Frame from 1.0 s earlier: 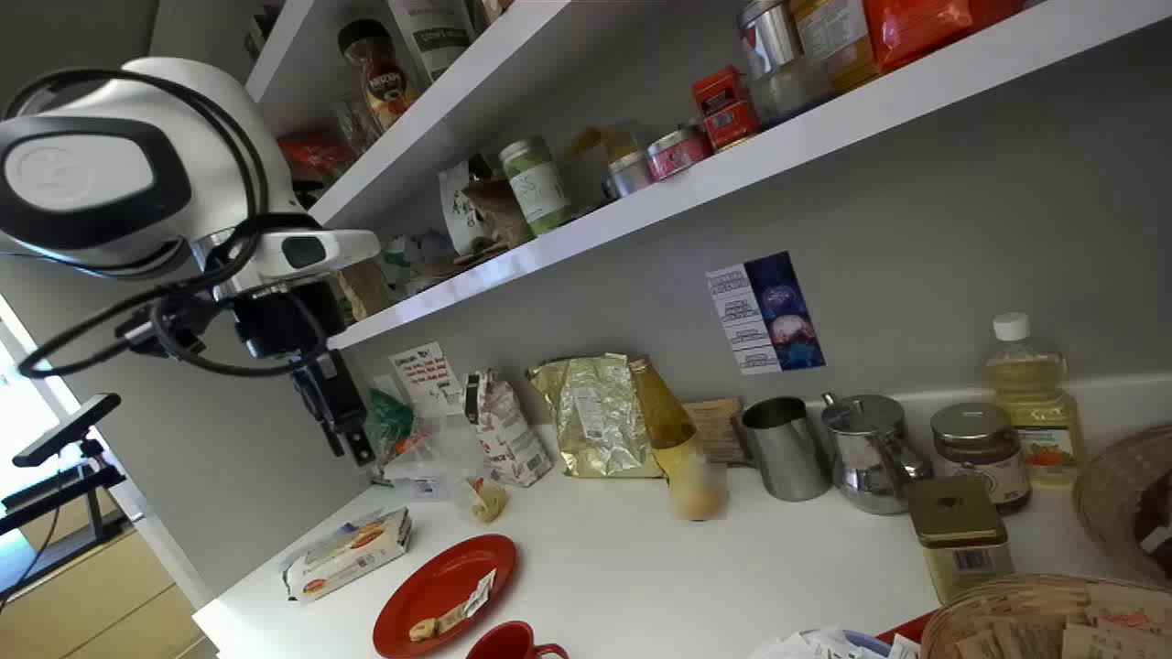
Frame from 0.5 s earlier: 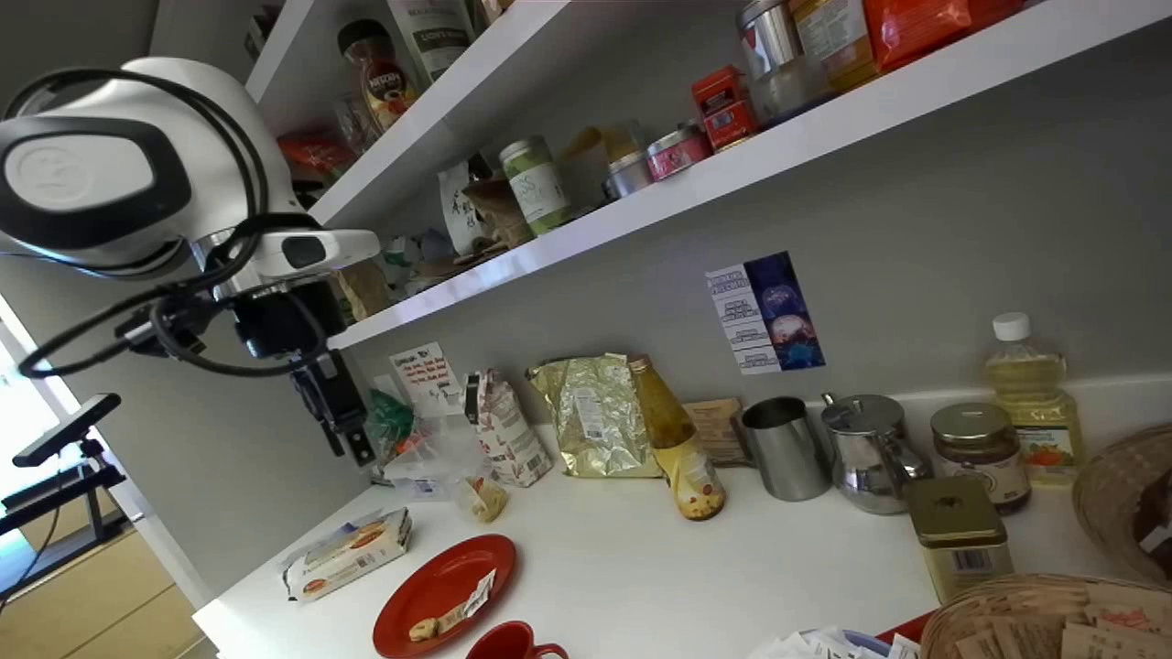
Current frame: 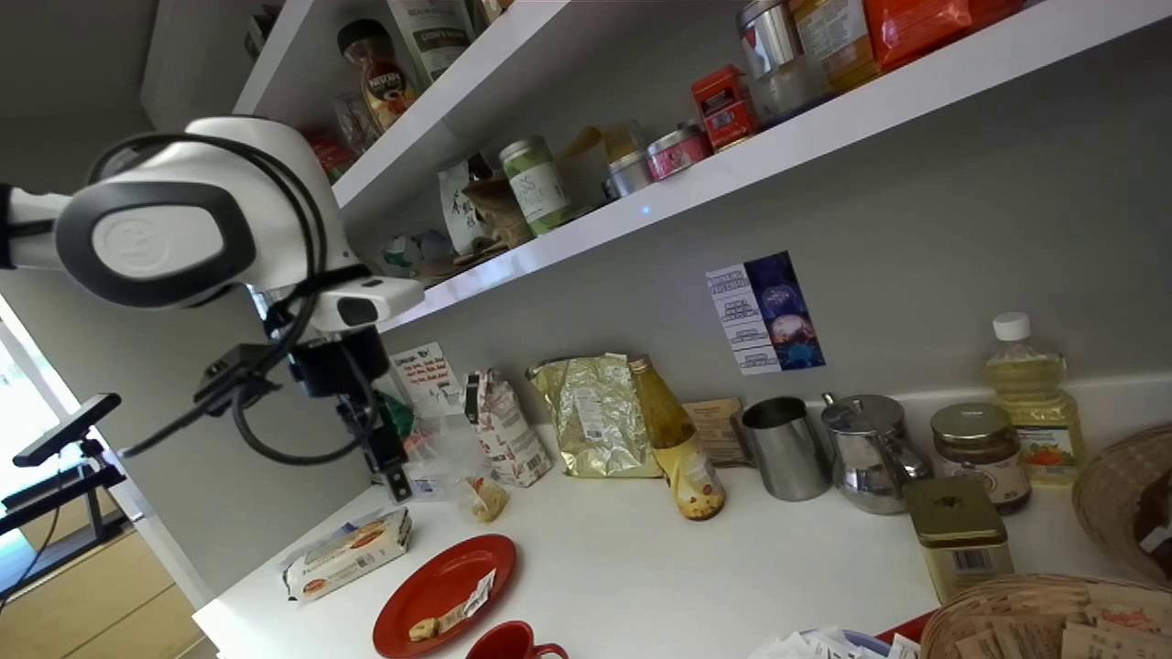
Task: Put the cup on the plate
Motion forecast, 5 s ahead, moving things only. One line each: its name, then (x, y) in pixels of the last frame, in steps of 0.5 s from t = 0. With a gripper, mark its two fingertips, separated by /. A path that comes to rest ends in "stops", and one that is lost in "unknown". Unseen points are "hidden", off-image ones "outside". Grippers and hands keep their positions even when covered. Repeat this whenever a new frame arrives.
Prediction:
red cup: (513, 654) (513, 654) (513, 654) (513, 654) (513, 654) (518, 652) (525, 651) (529, 649) (525, 616) (494, 548) (452, 513)
gripper: (407, 503)/(387, 474) (461, 589)/(440, 548) outside/(444, 617) outside/(459, 653) outside/(497, 651) outside/(526, 654) outside outside (535, 655)/(533, 651) (498, 548)/(496, 545) (445, 510)/(443, 509)

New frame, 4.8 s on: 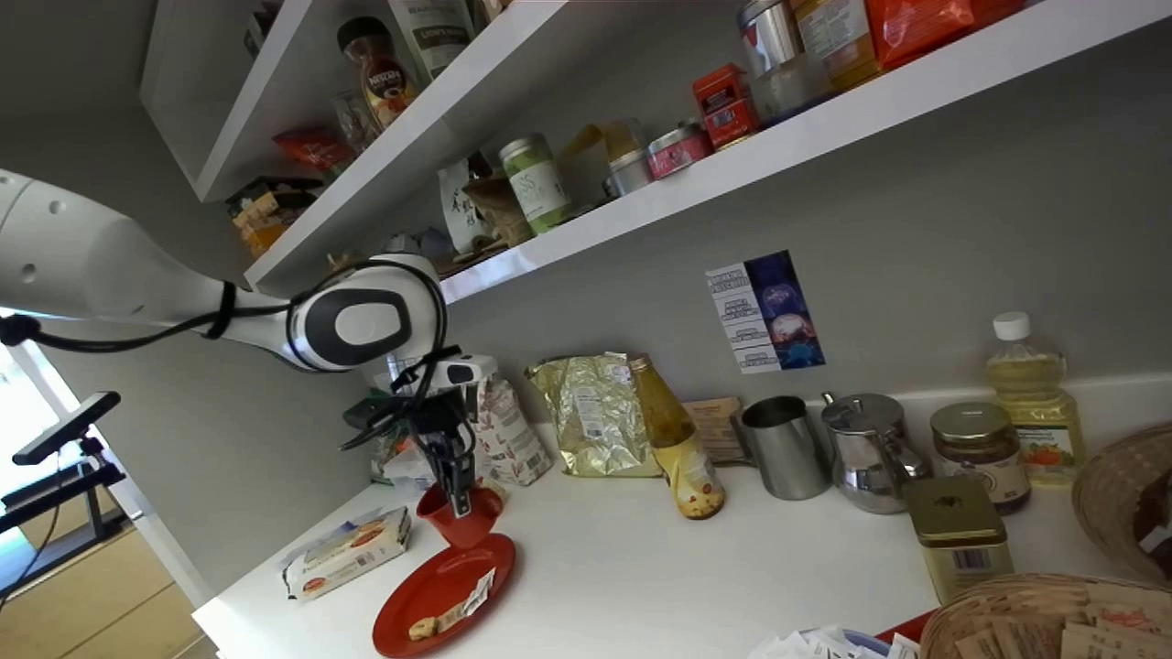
red cup: (461, 513) (437, 513) (412, 514) (427, 546) (432, 551) (429, 556) (428, 558) (434, 567) stops
gripper: (468, 519)/(465, 518) (416, 492)/(414, 492) (418, 510)/(416, 510) (434, 546)/(432, 546) (440, 551)/(437, 551) (436, 562)/(434, 562) (436, 558)/(434, 558) (442, 570)/(440, 569) (447, 574)/(445, 573) stops

